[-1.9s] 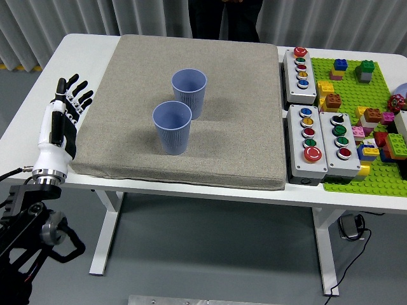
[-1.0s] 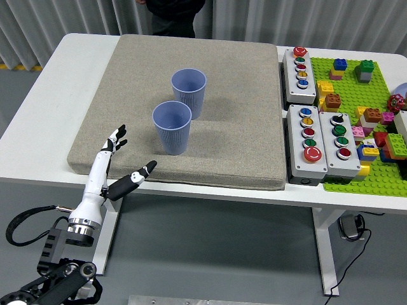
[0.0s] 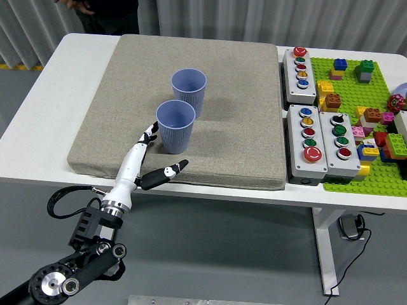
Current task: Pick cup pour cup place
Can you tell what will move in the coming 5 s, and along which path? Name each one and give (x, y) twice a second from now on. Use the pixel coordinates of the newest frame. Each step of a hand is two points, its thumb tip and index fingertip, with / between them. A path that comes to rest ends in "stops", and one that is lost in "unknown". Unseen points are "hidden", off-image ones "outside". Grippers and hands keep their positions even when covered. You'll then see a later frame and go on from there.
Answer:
blue ribbed plastic cup: (176, 125) (173, 125) (173, 125) (173, 125) (174, 124) (176, 124) (174, 124) (176, 124) (177, 125) (174, 124) (161, 109)
white and black robot hand: (187, 161)/(158, 122) (179, 153)/(149, 118) (184, 147)/(157, 111) (189, 144)/(161, 111) (193, 139)/(164, 112) (196, 135)/(168, 114) (193, 137)/(164, 111) (195, 135)/(167, 112) (196, 134)/(168, 114) (194, 131)/(165, 114) (182, 114)/(153, 96)
human hand on the left: (89, 6)/(93, 13) outside outside outside outside outside outside outside (265, 29)/(268, 38) (263, 35)/(266, 42) (263, 36)/(266, 42)
human hand on the right: (68, 1)/(56, 2) outside outside outside outside (220, 7)/(218, 12) (224, 20)/(221, 26) (233, 18)/(228, 25) (237, 19)/(232, 27) (236, 26)/(231, 34) (236, 27)/(231, 35)

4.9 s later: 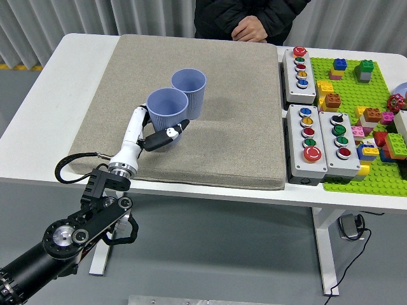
blue ribbed plastic cup: (167, 117) (140, 76) (157, 57) (165, 52) (160, 53) (162, 58) (163, 62) (164, 62) (165, 58) (164, 54) (163, 53)
white and black robot hand: (188, 121)/(158, 105) (161, 86)/(130, 60) (176, 72)/(148, 41) (182, 71)/(160, 35) (176, 74)/(159, 36) (175, 79)/(163, 38) (174, 82)/(166, 41) (174, 81)/(168, 41) (176, 78)/(169, 36) (174, 74)/(170, 32) (172, 72)/(170, 32)

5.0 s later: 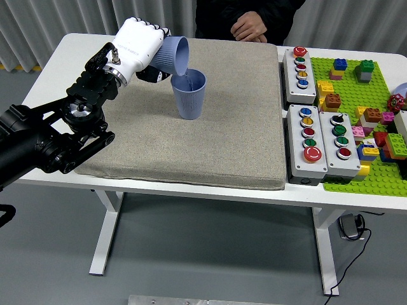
blue ribbed plastic cup: (163, 53) (164, 52) (166, 50) (161, 43) (149, 24) (137, 30) (125, 49) (127, 79) (132, 102) (134, 117) (132, 121)
white and black robot hand: (172, 72)/(170, 32) (171, 71)/(172, 31) (172, 69)/(175, 29) (170, 63)/(166, 20) (165, 44)/(141, 0) (158, 42)/(124, 14) (148, 55)/(110, 40) (150, 83)/(112, 73) (155, 106)/(119, 97) (155, 120)/(121, 111) (152, 123)/(118, 115)

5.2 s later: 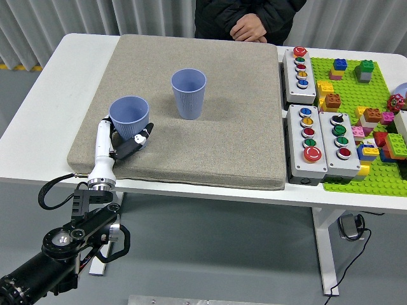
white and black robot hand: (152, 124)/(117, 116) (150, 119)/(116, 116) (152, 124)/(116, 117) (151, 129)/(116, 120) (153, 134)/(117, 124) (152, 136)/(116, 126) (147, 140)/(113, 118) (144, 143)/(113, 111) (135, 146)/(104, 112) (127, 140)/(95, 107) (111, 112)/(79, 84)

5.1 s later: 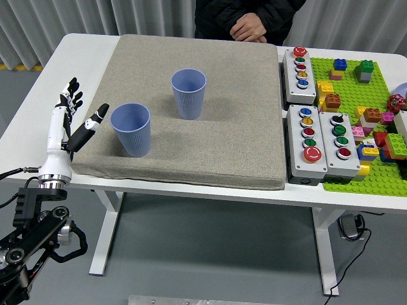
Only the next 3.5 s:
white and black robot hand: (107, 105)/(76, 79) (88, 86)/(60, 67) (67, 74)/(52, 64) (55, 65)/(59, 63) (51, 64)/(71, 66) (50, 66)/(78, 70) (51, 66)/(78, 71) (51, 63)/(78, 67)
human hand on the left: (263, 36)/(266, 43) (263, 36)/(266, 43) (263, 36)/(266, 43) (262, 35)/(266, 42) (260, 34)/(263, 41) (252, 31)/(256, 39) (233, 27)/(236, 35) (227, 27)/(231, 36)
human hand on the right: (234, 26)/(230, 34) (234, 26)/(230, 34) (234, 26)/(230, 34) (234, 26)/(229, 34) (232, 24)/(227, 32) (225, 21)/(221, 29) (206, 16)/(201, 24) (200, 17)/(195, 25)

